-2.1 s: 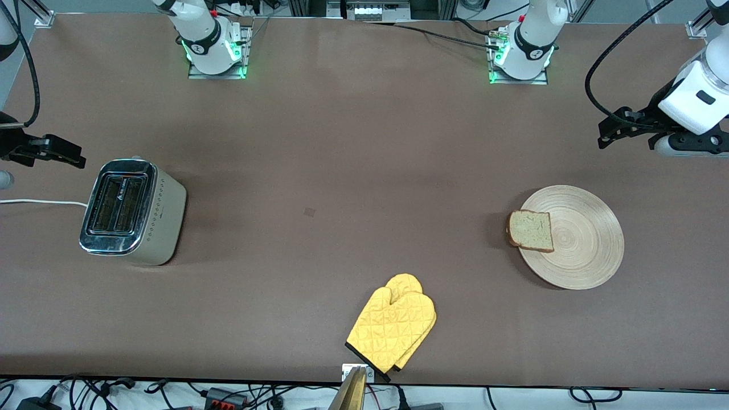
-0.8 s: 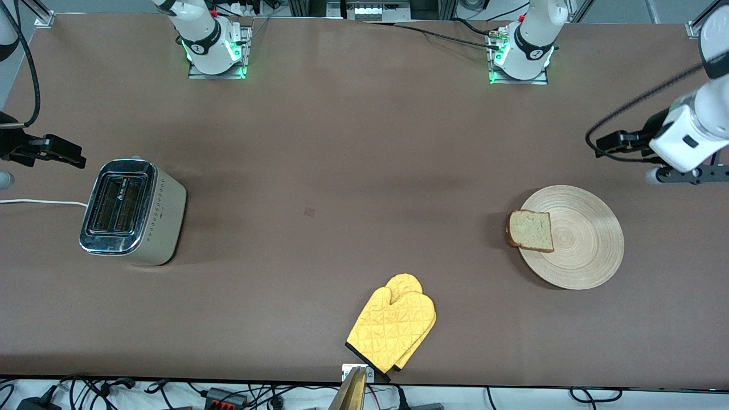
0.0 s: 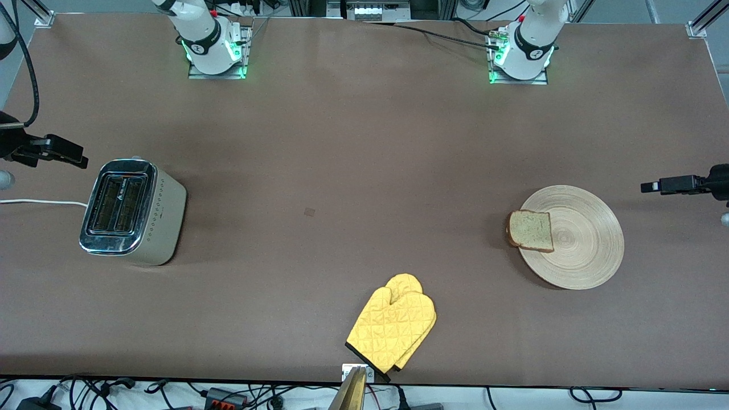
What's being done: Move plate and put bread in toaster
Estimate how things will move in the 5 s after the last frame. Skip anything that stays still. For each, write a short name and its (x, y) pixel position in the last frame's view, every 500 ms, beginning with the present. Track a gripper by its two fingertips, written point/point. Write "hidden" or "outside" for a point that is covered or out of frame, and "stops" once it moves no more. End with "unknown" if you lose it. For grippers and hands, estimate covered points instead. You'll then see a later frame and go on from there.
round wooden plate: (571, 237) (571, 237) (571, 237) (571, 237) (571, 237) (562, 238) (531, 241) (470, 237) (400, 234) (369, 225) (349, 215)
slice of bread: (530, 230) (530, 230) (530, 230) (530, 230) (530, 230) (522, 230) (491, 229) (430, 226) (358, 228) (327, 221) (308, 211)
robot's left gripper: (641, 188)/(659, 191) (640, 215)/(644, 221) (628, 225)/(625, 231) (607, 231)/(604, 234) (597, 233)/(597, 234) (597, 234)/(597, 234) (563, 241)/(563, 242) (500, 237)/(500, 238) (430, 231)/(431, 231) (391, 218)/(392, 218) (375, 208)/(376, 208)

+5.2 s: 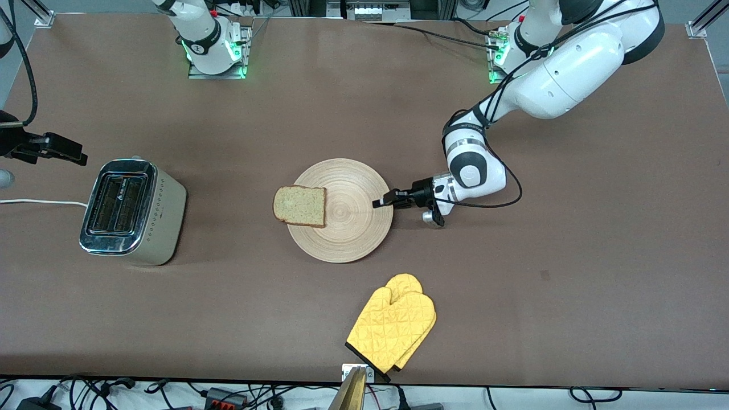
robot's left gripper: (372, 205)/(373, 206) (367, 206)/(370, 207) (381, 216)/(389, 223) (414, 214)/(418, 229) (479, 213)/(480, 232) (520, 208)/(524, 227) (535, 199)/(551, 215) (551, 183)/(587, 198) (592, 167)/(638, 172) (614, 165)/(660, 165) (606, 140)/(648, 141)
robot's right gripper: (38, 159)/(83, 161) (39, 159)/(84, 160) (41, 159)/(86, 160) (76, 168)/(113, 167) (103, 177)/(135, 176) (152, 192)/(181, 195) (193, 194)/(220, 198) (224, 190)/(248, 197) (246, 197)/(267, 206) (255, 197)/(277, 205) (260, 196)/(280, 205)

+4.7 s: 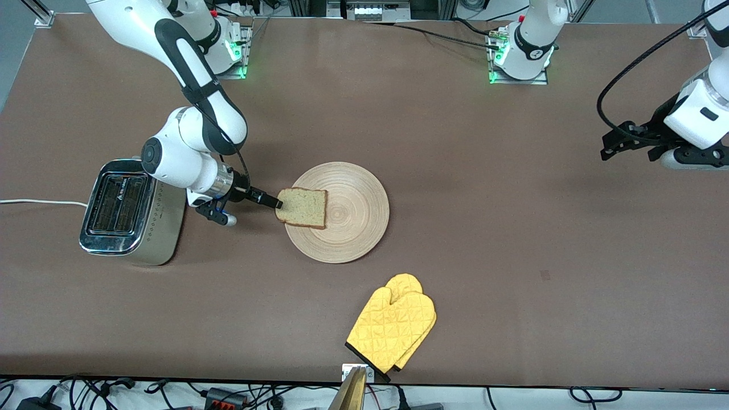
slice of bread: (302, 207) (302, 207) (302, 207) (302, 207) (304, 211) (302, 213) (252, 206) (201, 198) (121, 175) (83, 179) (94, 192)
robot's left gripper: (605, 156)/(648, 158) (607, 131)/(650, 132) (619, 140)/(666, 141) (619, 151)/(667, 152) (619, 150)/(668, 152) (619, 150)/(668, 152) (619, 150)/(668, 152) (619, 150)/(668, 152) (619, 150)/(667, 152) (614, 150)/(663, 152) (609, 149)/(658, 152)
robot's right gripper: (258, 196)/(279, 205) (261, 197)/(281, 207) (271, 197)/(290, 206) (277, 200)/(288, 206) (281, 204)/(286, 207) (282, 208)/(284, 209) (255, 214)/(257, 215) (174, 195)/(177, 195) (91, 176)/(96, 176) (53, 178)/(58, 178) (67, 194)/(72, 194)

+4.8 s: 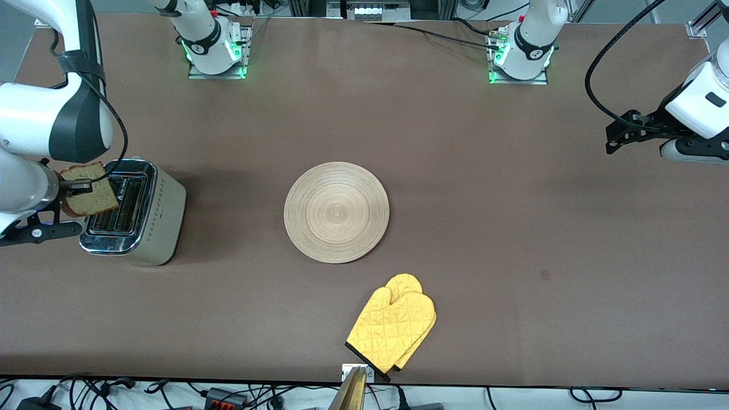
slice of bread: (89, 190) (102, 196) (109, 202) (112, 208) (113, 210) (117, 205) stops
robot's right gripper: (63, 191)/(68, 190) (78, 198)/(83, 198) (90, 202)/(94, 202) (94, 211)/(98, 210) (95, 214)/(100, 214) (83, 215)/(112, 214) (86, 212)/(130, 210) (81, 199)/(122, 198) (49, 188)/(86, 190) (23, 157)/(66, 159) (43, 150)/(87, 150)

